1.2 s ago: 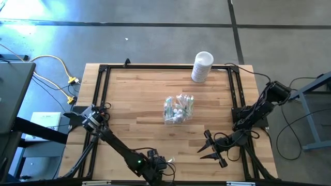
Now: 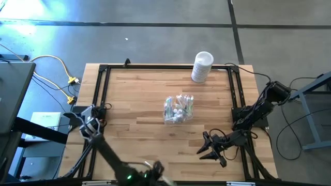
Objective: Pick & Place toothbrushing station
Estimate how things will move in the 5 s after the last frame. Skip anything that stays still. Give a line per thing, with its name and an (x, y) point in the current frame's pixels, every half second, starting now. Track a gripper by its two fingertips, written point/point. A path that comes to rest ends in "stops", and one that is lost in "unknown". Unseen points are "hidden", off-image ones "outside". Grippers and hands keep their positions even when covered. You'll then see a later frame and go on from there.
white and green toothbrush: (160, 175) (169, 173) (173, 171) (174, 169) (175, 165) (175, 160) (177, 144) (182, 120) (184, 109) (183, 106) (183, 106)
robot's left gripper: (161, 173)/(161, 174) (175, 178)/(175, 178) (176, 175)/(176, 175) (177, 173)/(176, 173) (179, 166)/(179, 166) (181, 157)/(181, 157) (184, 151)/(180, 150) (174, 144)/(170, 148) (160, 141)/(156, 148) (157, 136)/(153, 144) (153, 132)/(149, 140)
robot's right gripper: (200, 159)/(198, 155) (185, 155)/(184, 151) (177, 161)/(176, 157) (175, 159)/(173, 155) (173, 158)/(172, 154) (173, 156)/(173, 155) (176, 151)/(176, 151) (184, 127)/(184, 127) (189, 107)/(189, 107) (188, 107)/(188, 107) (186, 110)/(186, 108)

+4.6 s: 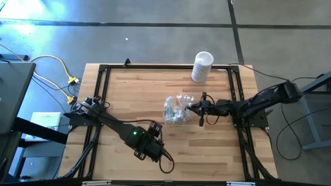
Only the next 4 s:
robot's left gripper: (156, 135)/(152, 142) (151, 130)/(147, 138) (140, 124)/(137, 132) (128, 116)/(127, 124) (127, 117)/(125, 124) (128, 119)/(125, 126) (127, 124)/(123, 131) (128, 122)/(125, 130) (129, 118)/(127, 125)
robot's right gripper: (187, 107)/(187, 107) (186, 111)/(186, 107) (192, 108)/(193, 102) (201, 114)/(201, 108) (212, 131)/(209, 126) (205, 123)/(205, 123) (206, 125)/(206, 125) (205, 120)/(205, 120) (204, 117)/(204, 117)

